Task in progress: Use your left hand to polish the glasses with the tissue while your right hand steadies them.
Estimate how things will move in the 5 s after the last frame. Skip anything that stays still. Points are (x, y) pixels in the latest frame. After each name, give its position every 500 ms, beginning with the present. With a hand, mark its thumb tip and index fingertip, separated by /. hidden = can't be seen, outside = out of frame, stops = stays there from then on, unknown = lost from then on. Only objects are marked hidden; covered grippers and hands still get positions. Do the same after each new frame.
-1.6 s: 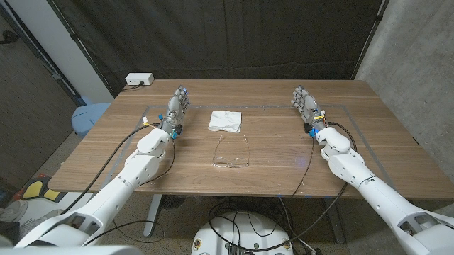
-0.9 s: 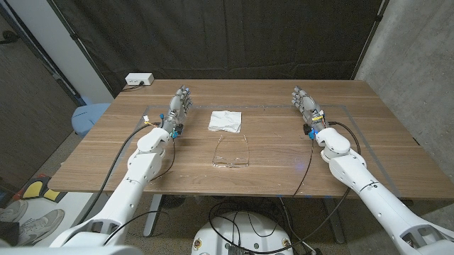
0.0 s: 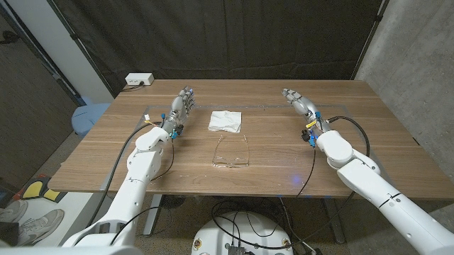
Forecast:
left robot hand: (183, 91)/(187, 86) (186, 90)/(190, 86) (188, 89)/(193, 85) (190, 88)/(195, 84) (192, 87)/(197, 83) (193, 86)/(198, 83) (194, 86)/(199, 83) (196, 86)/(201, 83) (198, 86)/(203, 82) (201, 85)/(207, 82) (204, 85)/(210, 81)
right robot hand: (287, 95)/(284, 89) (274, 100)/(276, 92) (262, 106)/(266, 96) (249, 113)/(253, 101) (237, 120)/(241, 107) (226, 131)/(229, 116) (220, 143)/(222, 128) (224, 149)/(225, 134) (228, 155)/(228, 140) (232, 160)/(233, 145) (233, 164)/(235, 149)

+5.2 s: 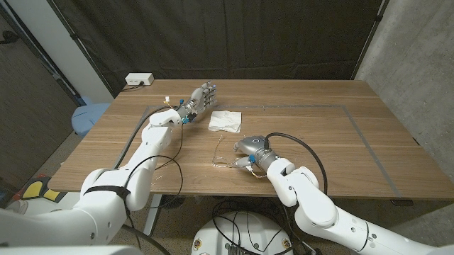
clear-framed glasses: (231, 154) (231, 154) (231, 154) (232, 155) (232, 154) (232, 153) (237, 139) (243, 130) (249, 125) (252, 122) (255, 120)
left robot hand: (205, 84)/(211, 81) (206, 84)/(212, 81) (208, 84)/(213, 80) (210, 84)/(215, 81) (210, 84)/(215, 81) (210, 84)/(215, 81) (209, 85)/(214, 81) (210, 85)/(215, 81) (213, 85)/(219, 82) (218, 89)/(223, 85) (223, 96)/(224, 88)
right robot hand: (233, 164)/(235, 149) (232, 166)/(234, 154) (232, 168)/(233, 157) (231, 166)/(232, 161) (230, 165)/(231, 161) (232, 164)/(233, 159) (235, 155)/(236, 151) (239, 146)/(240, 143) (242, 140)/(244, 137) (245, 136)/(246, 133) (248, 133)/(249, 130)

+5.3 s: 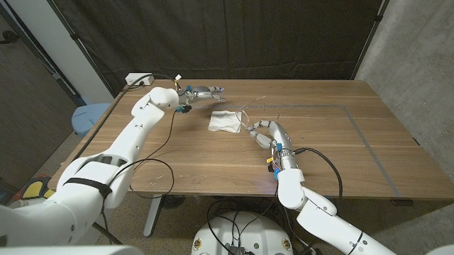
white tissue: (225, 121) (225, 121) (225, 121) (225, 121) (225, 121) (225, 121) (225, 121) (225, 120) (224, 118) (226, 113) (231, 99)
left robot hand: (226, 101)/(223, 89) (223, 107)/(223, 95) (220, 114)/(223, 101) (218, 120)/(223, 107) (220, 122)/(225, 108) (221, 126)/(227, 111) (222, 127)/(227, 113) (222, 125)/(227, 115) (220, 120)/(225, 114) (223, 113)/(226, 110) (228, 100)/(232, 97)

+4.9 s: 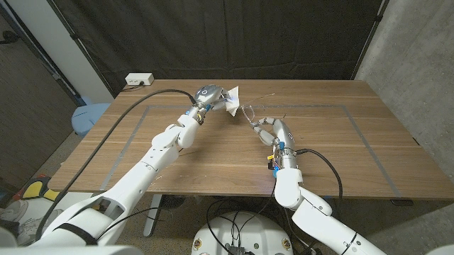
white tissue: (231, 101) (232, 93) (234, 89) (239, 88) (244, 91) (248, 94) (249, 95) (250, 97) (250, 101) (248, 101) (249, 95)
left robot hand: (228, 102)/(231, 98) (229, 95)/(233, 92) (230, 91)/(235, 87) (233, 89)/(238, 85) (238, 91)/(243, 87) (242, 94)/(247, 90) (243, 95)/(249, 91) (243, 97)/(249, 93) (245, 100)/(251, 96) (243, 99)/(248, 96) (244, 94)/(250, 90)
right robot hand: (254, 127)/(255, 123) (257, 125)/(259, 122) (258, 123)/(261, 120) (256, 120)/(260, 117) (254, 116)/(259, 113) (252, 111)/(257, 109) (248, 110)/(253, 107) (246, 110)/(252, 107) (250, 110)/(255, 107) stops

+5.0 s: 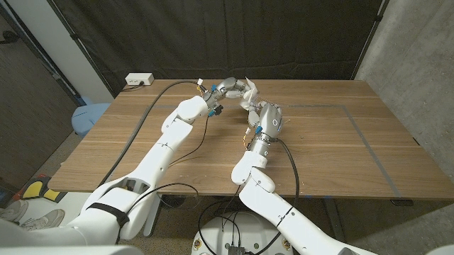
clear-framed glasses: (267, 109) (267, 109) (268, 108) (270, 107) (272, 105) (274, 104) (274, 103) (273, 105) (271, 110) (268, 115) (266, 119)
white tissue: (249, 95) (252, 94) (252, 95) (248, 99) (243, 100) (236, 94) (229, 97) (221, 103) (214, 108) (211, 111) (211, 115)
left robot hand: (244, 94)/(250, 90) (247, 93)/(253, 90) (247, 95)/(254, 91) (245, 100)/(251, 95) (241, 101)/(247, 96) (233, 96)/(238, 90) (227, 99)/(232, 93) (219, 104)/(224, 99) (211, 110)/(216, 106) (209, 113)/(214, 108) (209, 117)/(213, 111)
right robot hand: (251, 108)/(257, 106) (251, 108)/(257, 105) (252, 108)/(257, 105) (254, 107)/(259, 104) (256, 106)/(261, 104) (258, 104)/(262, 102) (256, 104)/(261, 102) (254, 107)/(259, 104) (253, 113)/(258, 109) (251, 118)/(257, 114) (250, 121)/(256, 117)

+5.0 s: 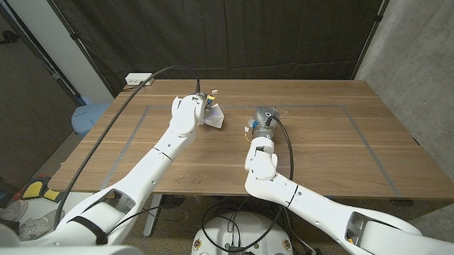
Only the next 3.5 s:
clear-framed glasses: (266, 119) (263, 121) (259, 123) (255, 123) stops
left robot hand: (209, 117)/(213, 111) (213, 118)/(213, 110) (217, 117)/(213, 107) (219, 113)/(213, 101) (222, 103)/(213, 89) (223, 89)/(211, 74) (221, 81)/(210, 68) (218, 76)/(210, 64)
right robot hand: (250, 121)/(256, 117) (250, 122)/(257, 117) (249, 123)/(257, 116) (249, 123)/(257, 113) (245, 116)/(257, 110) (244, 106)/(258, 103) (247, 94)/(259, 93) (256, 83)/(263, 84)

